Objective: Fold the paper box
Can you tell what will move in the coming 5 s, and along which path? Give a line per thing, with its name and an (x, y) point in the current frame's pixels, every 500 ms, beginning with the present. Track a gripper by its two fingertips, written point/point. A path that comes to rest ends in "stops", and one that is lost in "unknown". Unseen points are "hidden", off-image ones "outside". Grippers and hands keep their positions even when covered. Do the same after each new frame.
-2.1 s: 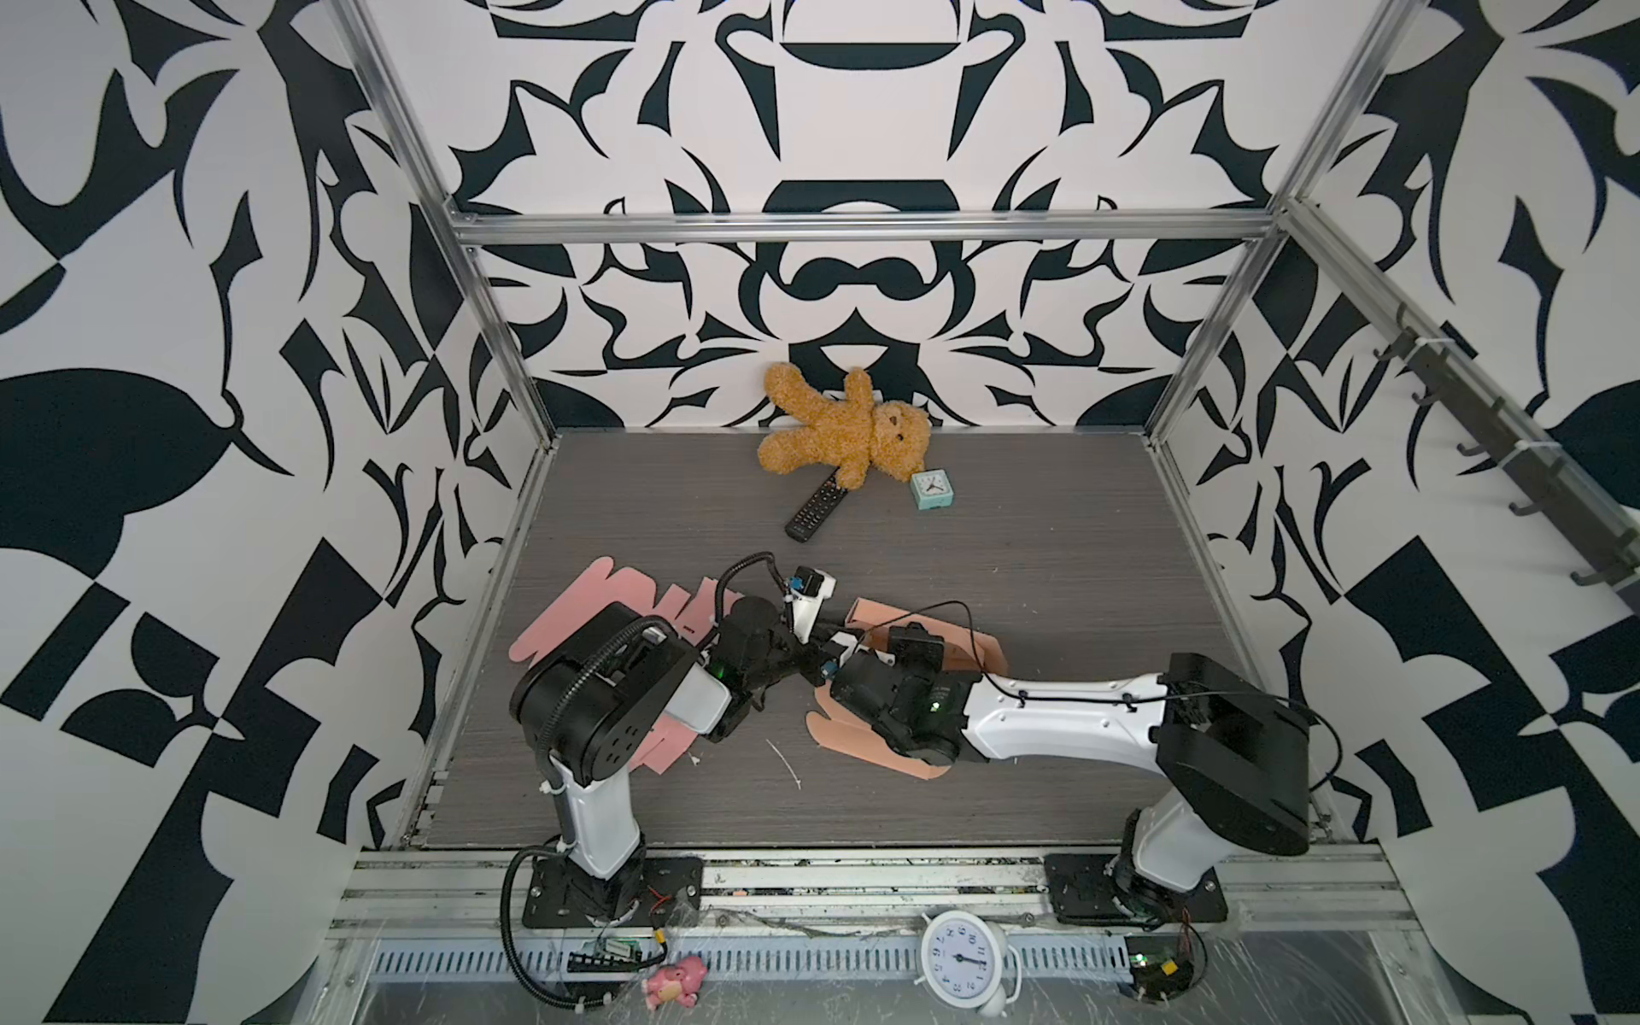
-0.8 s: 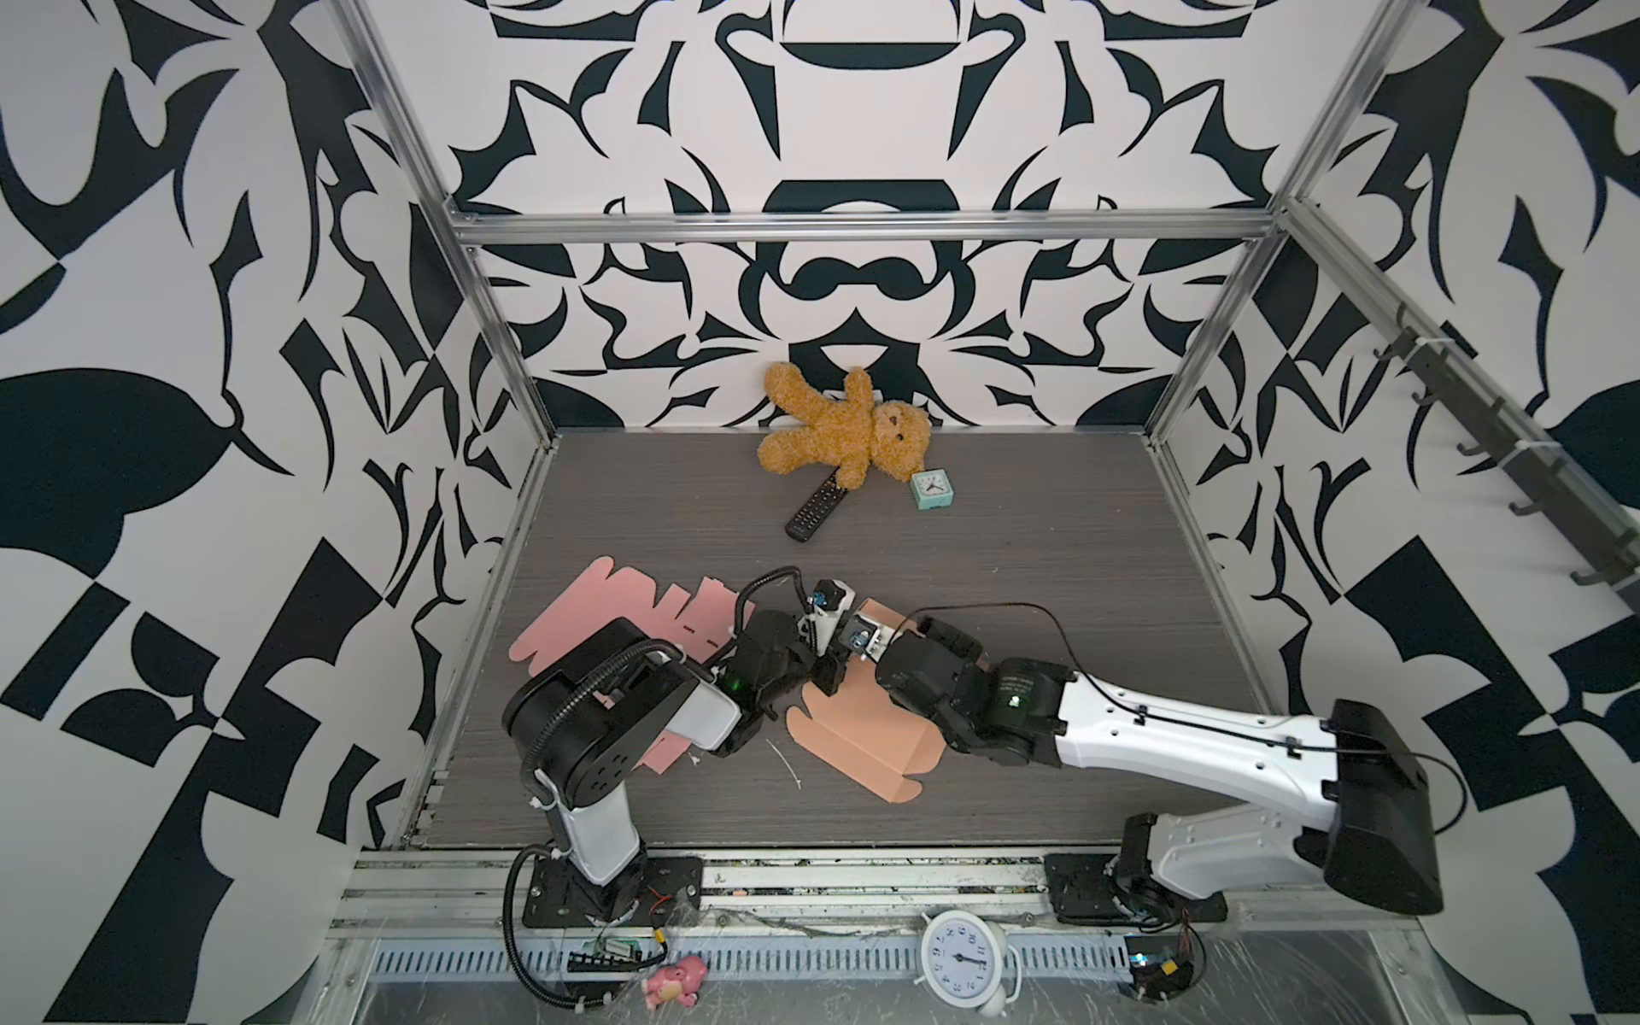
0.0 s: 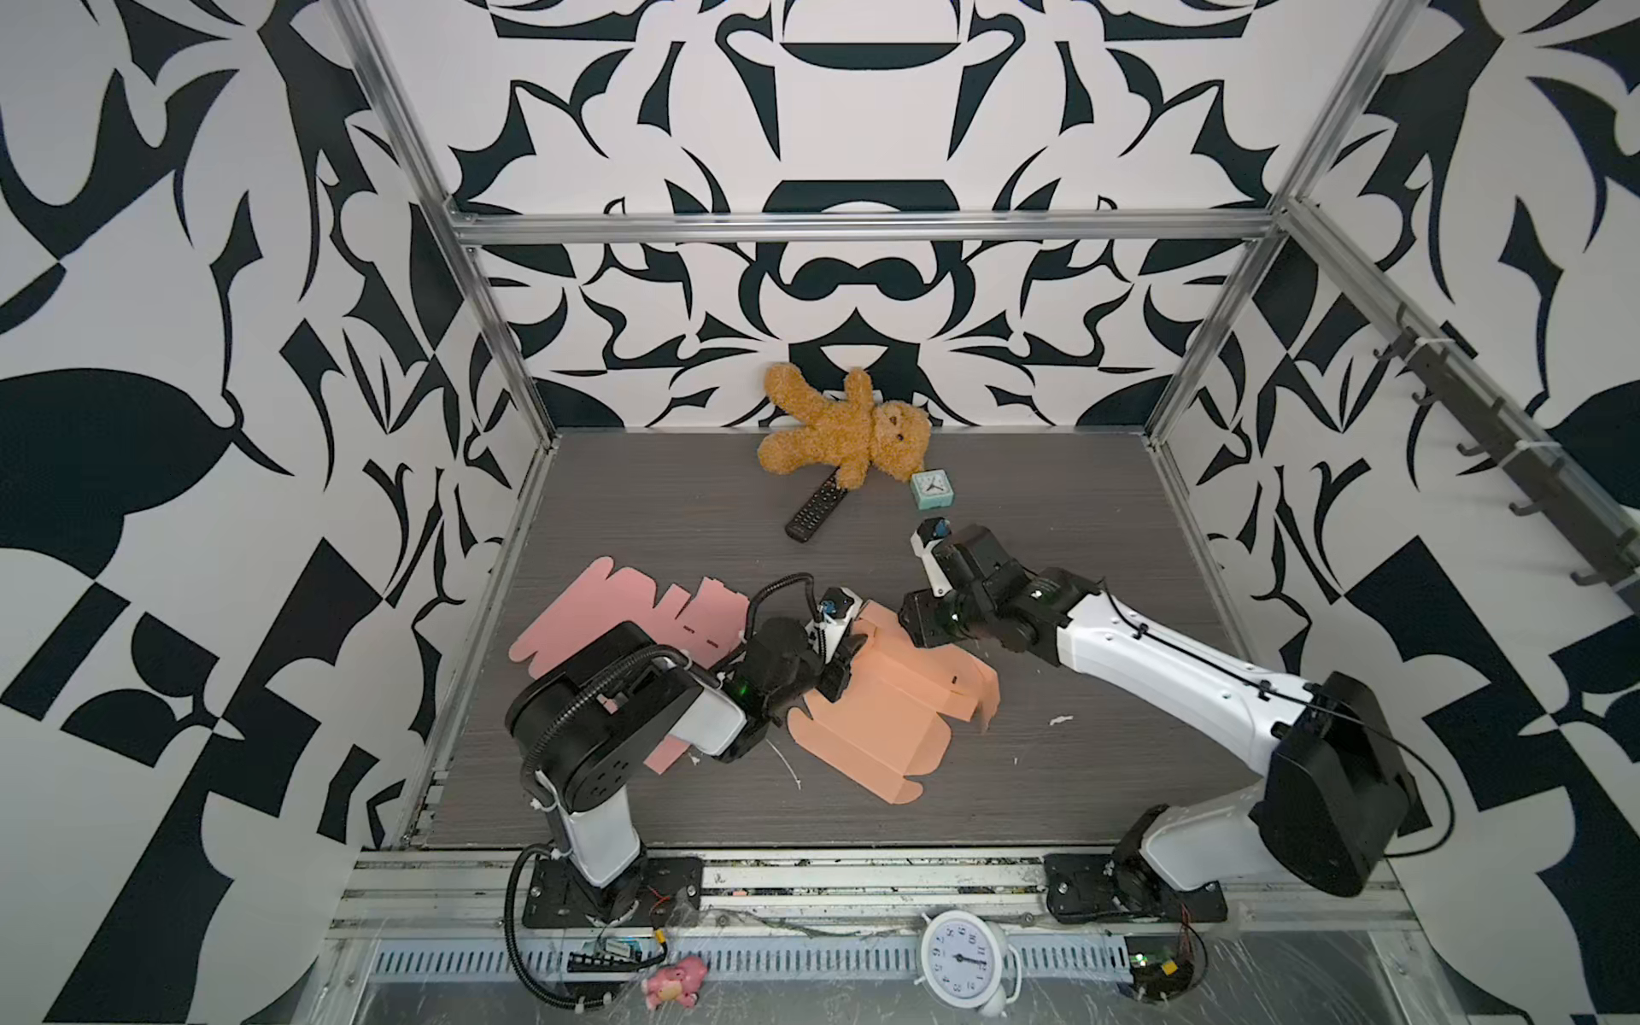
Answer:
robot's right gripper: (900, 617)/(933, 610) (875, 619)/(904, 615) (871, 626)/(897, 627) stops

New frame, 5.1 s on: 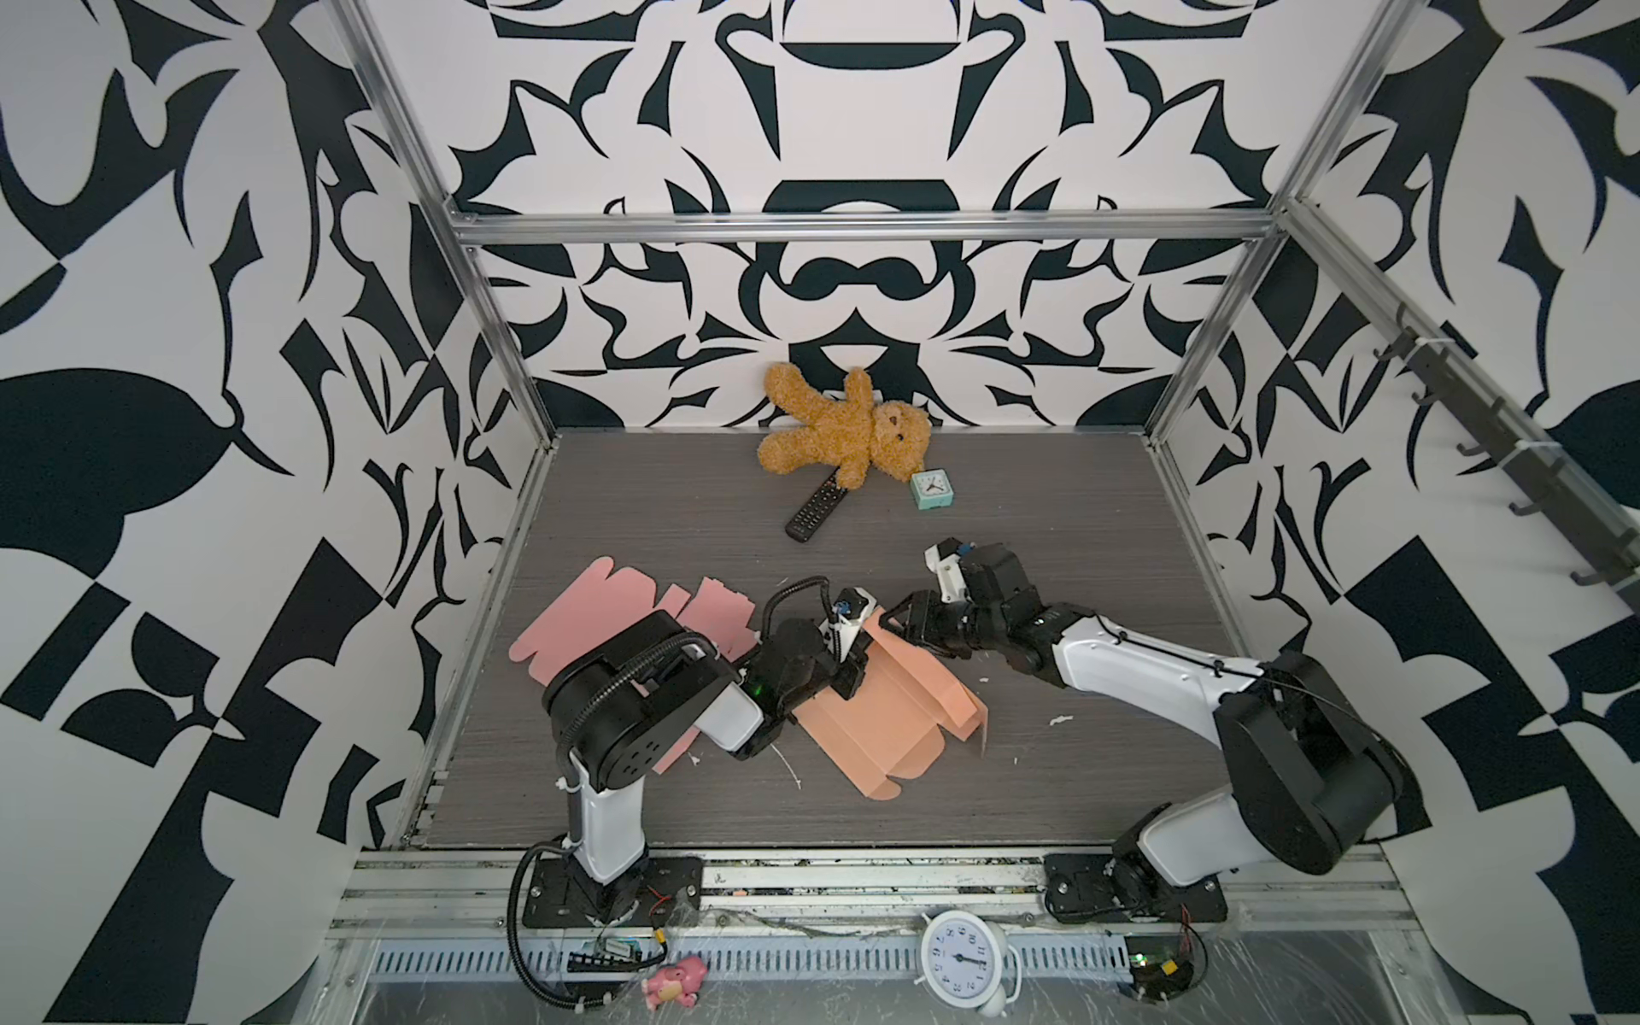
orange paper box: (881, 702) (886, 708) (881, 707) (874, 702) (871, 702) (869, 700) (852, 669) (853, 664) (845, 668) (837, 674) (828, 679)
robot's left gripper: (872, 629)/(877, 633) (875, 633)/(879, 637) (860, 634)/(865, 636) (839, 642)/(843, 643) (833, 642)/(837, 642) (828, 640)/(833, 640) (803, 620)/(807, 620) (806, 620)/(810, 620) (805, 615)/(809, 615) (783, 611)/(787, 611) (788, 628)/(792, 628)
robot's right gripper: (880, 623)/(900, 631) (898, 629)/(926, 637) (961, 622)/(982, 620) (946, 625)/(957, 621) (940, 622)/(949, 619) (937, 624)/(948, 620) (961, 645)/(970, 640) (938, 643)/(945, 639) (931, 647)/(940, 642) (939, 662)/(961, 645) (930, 630)/(957, 611)

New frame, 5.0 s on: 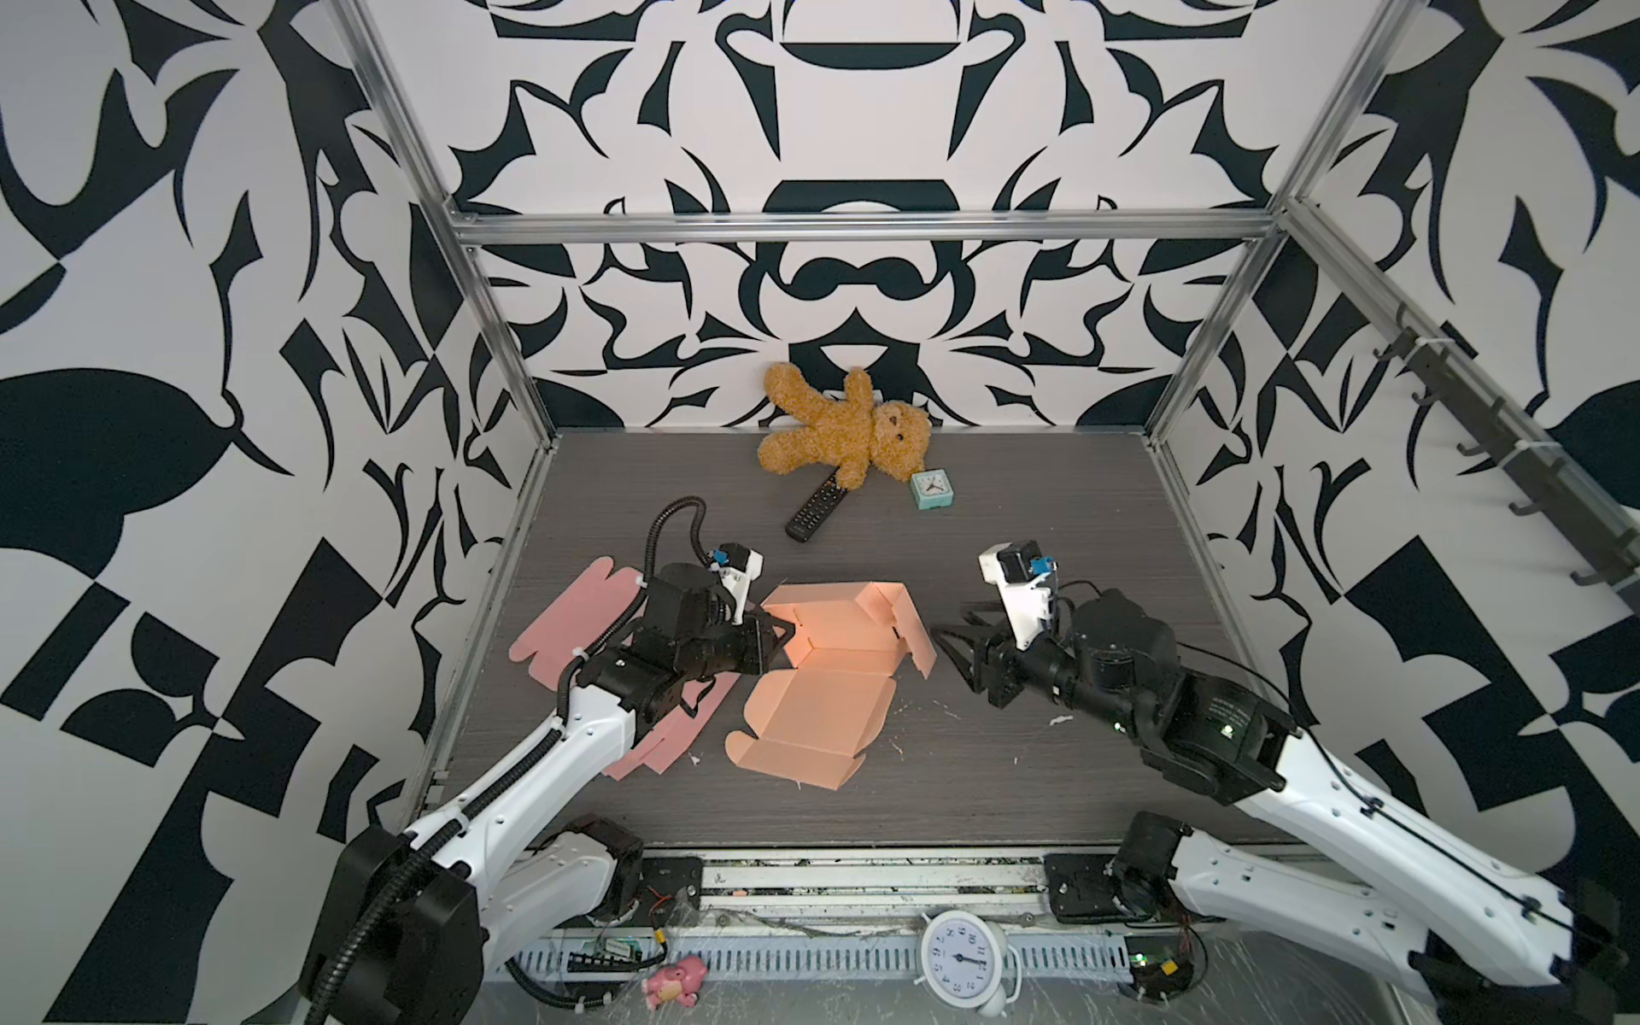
robot's left gripper: (789, 628)/(792, 629) (793, 640)/(797, 640) (791, 638)/(795, 638) (783, 631)/(787, 631) (795, 632)/(800, 632) (798, 630)/(803, 630) (803, 627)/(808, 627) (809, 627)/(813, 626) stops
robot's right gripper: (930, 628)/(958, 609) (902, 642)/(923, 623) (889, 640)/(905, 628) (889, 632)/(907, 623) (879, 631)/(896, 622) (877, 631)/(898, 621) (884, 621)/(907, 612) (895, 611)/(915, 605) (913, 599)/(919, 597) stops

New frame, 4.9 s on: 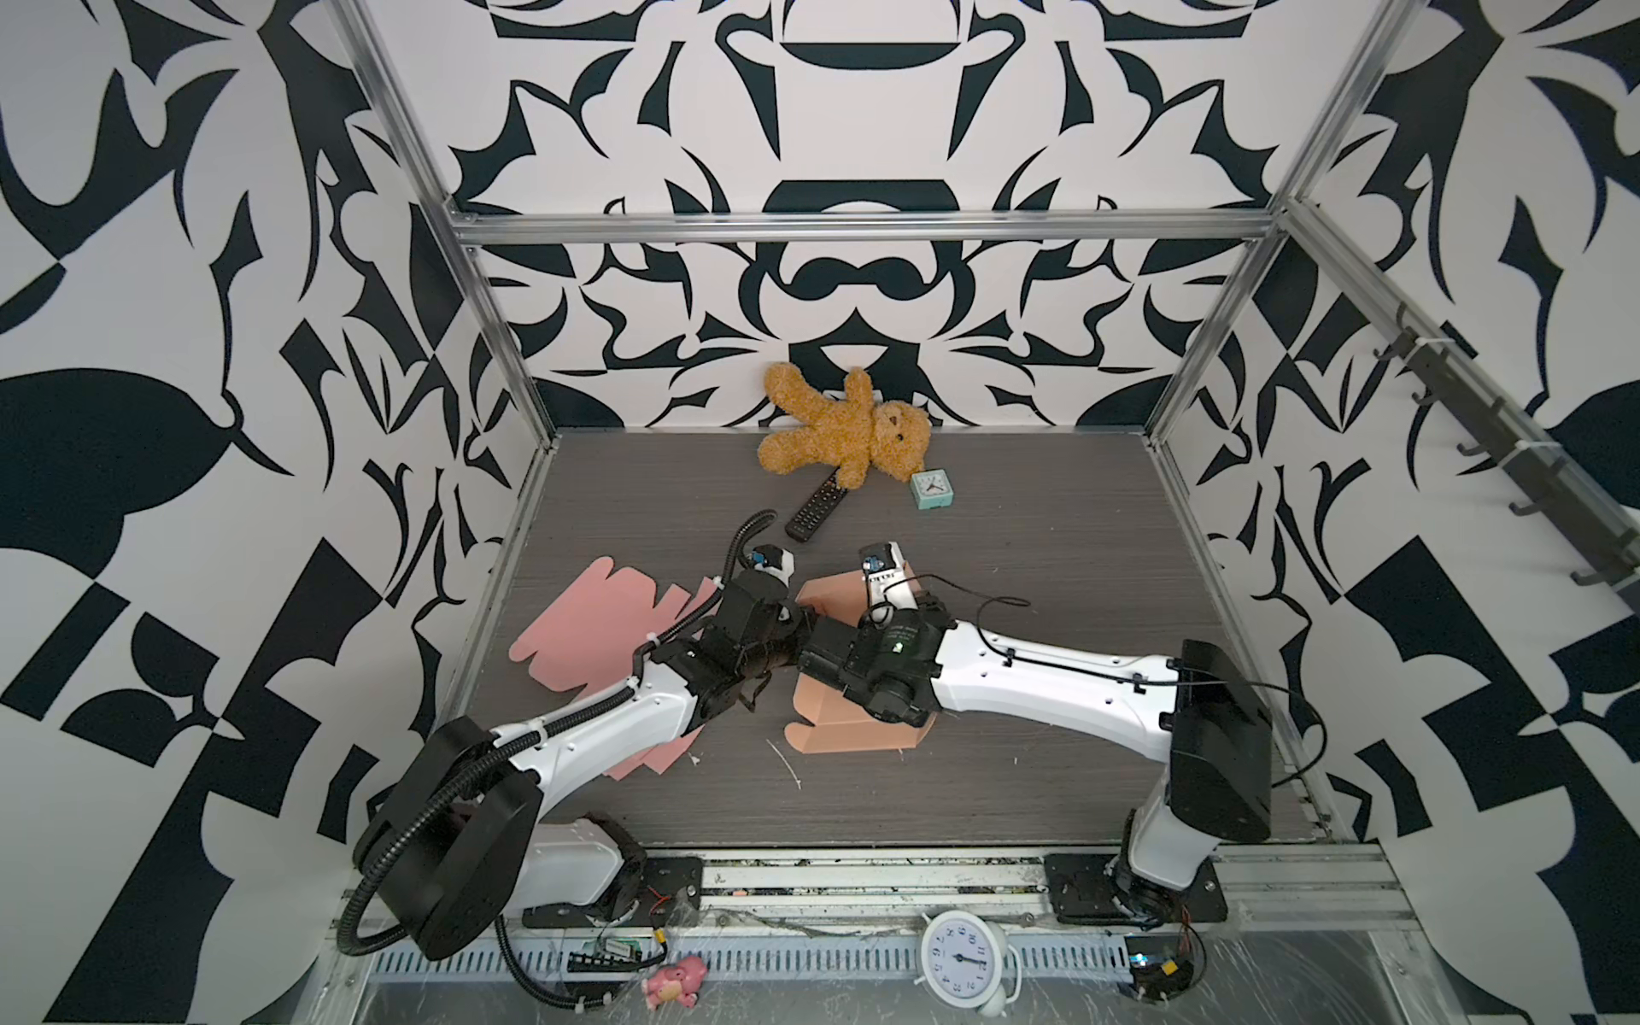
orange paper box: (853, 666) (854, 666) (856, 666) (857, 678) (864, 707) (872, 714) (874, 717) (876, 717) (876, 717) (878, 712) (881, 702)
robot's left gripper: (819, 621)/(823, 620) (822, 619)/(826, 619) (821, 622)/(826, 622) (818, 623)/(822, 623) (847, 636)/(851, 638) (863, 642)/(867, 645) (859, 639)/(869, 647) (844, 656)/(866, 672) (831, 655)/(861, 671) (810, 682)/(847, 697) (796, 688)/(837, 702)
robot's right gripper: (920, 597)/(930, 594) (927, 600)/(930, 599) (917, 605)/(943, 601) (905, 607)/(958, 599) (895, 602)/(943, 596) (895, 639)/(938, 633) (889, 650)/(933, 643) (887, 667)/(939, 655) (889, 669)/(939, 656) (891, 671)/(932, 660) (898, 659)/(935, 653)

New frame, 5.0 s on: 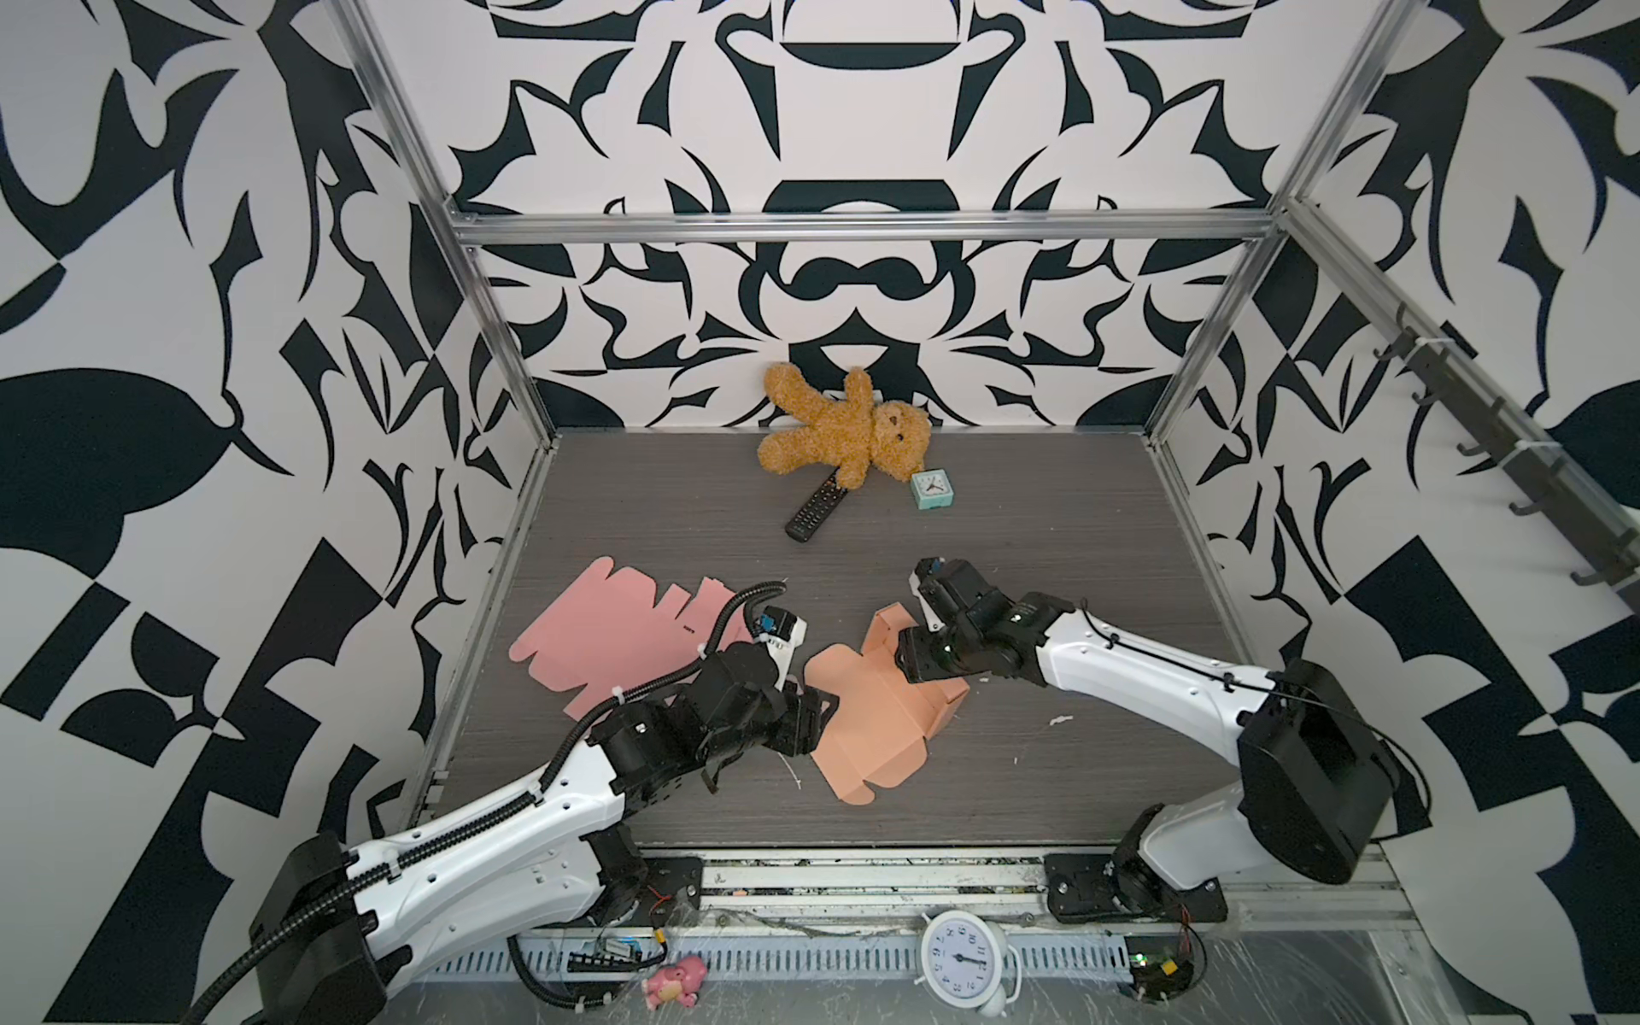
orange paper box: (881, 702) (884, 694) (887, 684) (889, 667) (894, 651) (894, 651) (894, 651) (890, 655) (879, 666) (868, 677) (863, 683)
robot's left gripper: (796, 688)/(837, 702) (766, 692)/(805, 690) (775, 702)/(817, 692) (784, 706)/(823, 692) (809, 684)/(838, 670) (829, 660)/(838, 656) stops
robot's right gripper: (898, 659)/(935, 653) (911, 655)/(943, 657) (916, 650)/(945, 655) (923, 654)/(950, 662) (927, 659)/(953, 667) (926, 657)/(955, 667) (932, 655)/(972, 666) (969, 660)/(1022, 668) (971, 625)/(1023, 626) (923, 616)/(960, 594) (889, 651)/(919, 610)

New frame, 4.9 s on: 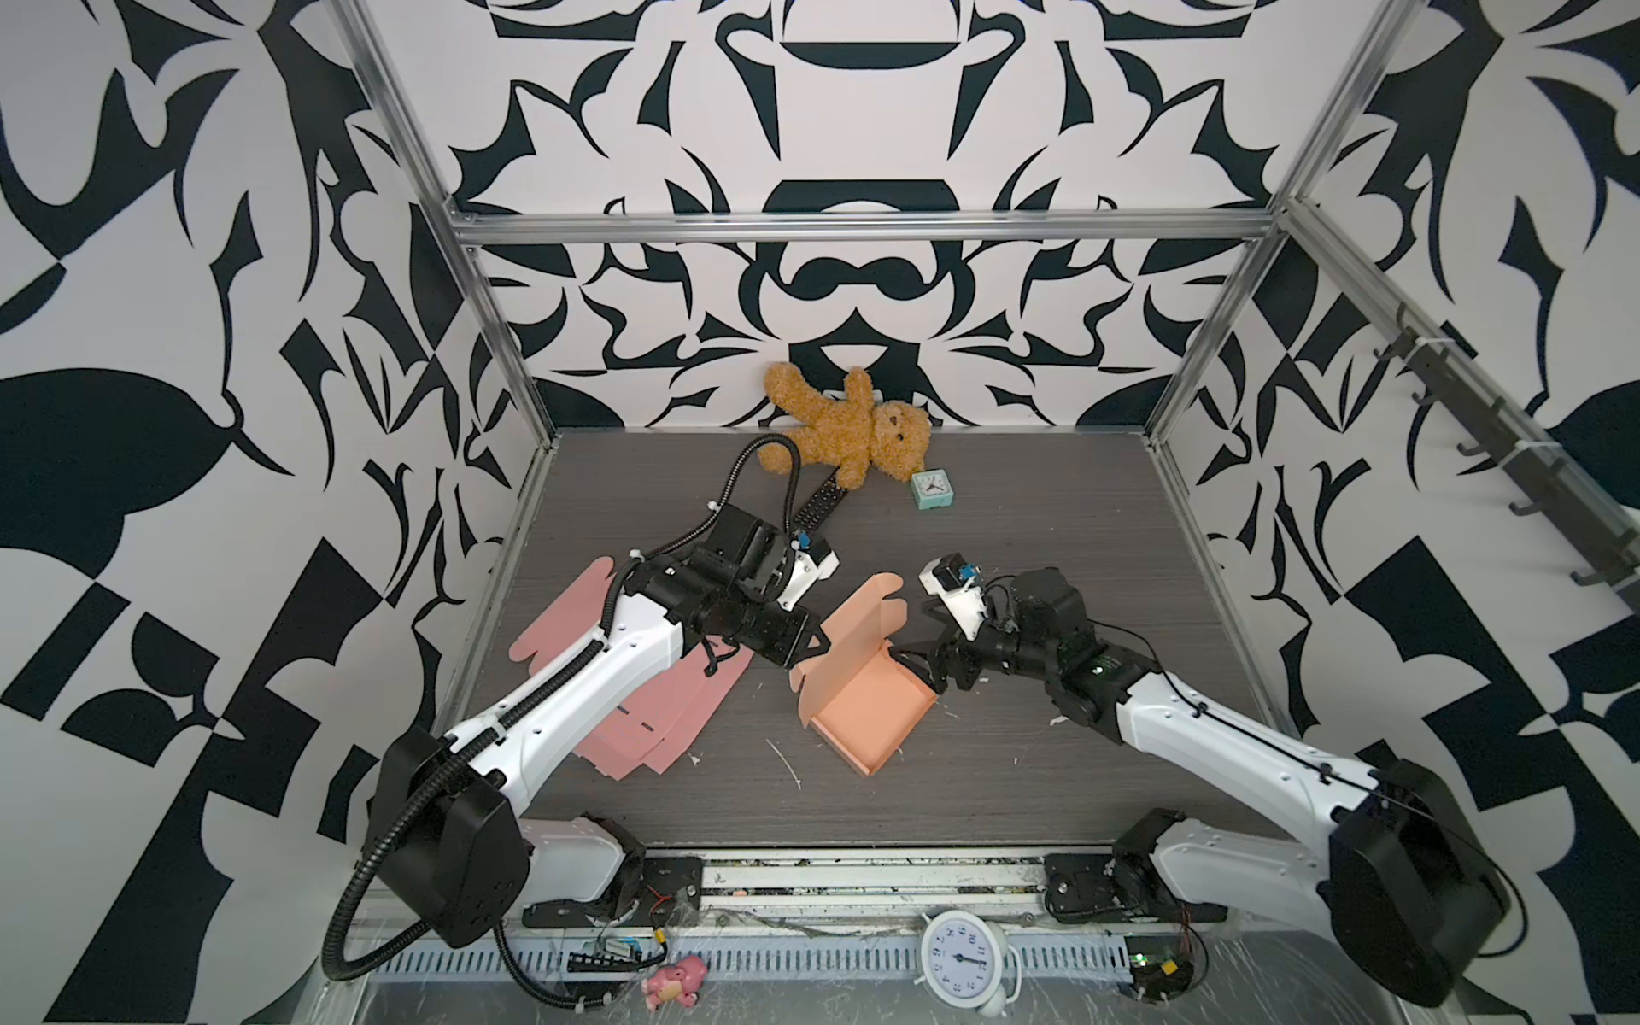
robot's left gripper: (824, 646)/(827, 648) (822, 654)/(826, 656) (822, 656)/(826, 659) (820, 656)/(823, 658) (814, 652)/(819, 655) (798, 620)/(834, 637) (787, 639)/(825, 653) (801, 646)/(818, 652) (808, 649)/(816, 652) (811, 648)/(814, 649) (819, 630)/(821, 630)
robot's right gripper: (891, 650)/(921, 609) (885, 635)/(914, 596) (878, 631)/(900, 598) (881, 632)/(891, 616) (884, 629)/(887, 624) (905, 624)/(905, 622) (924, 631)/(925, 630) (929, 627)/(930, 627) stops

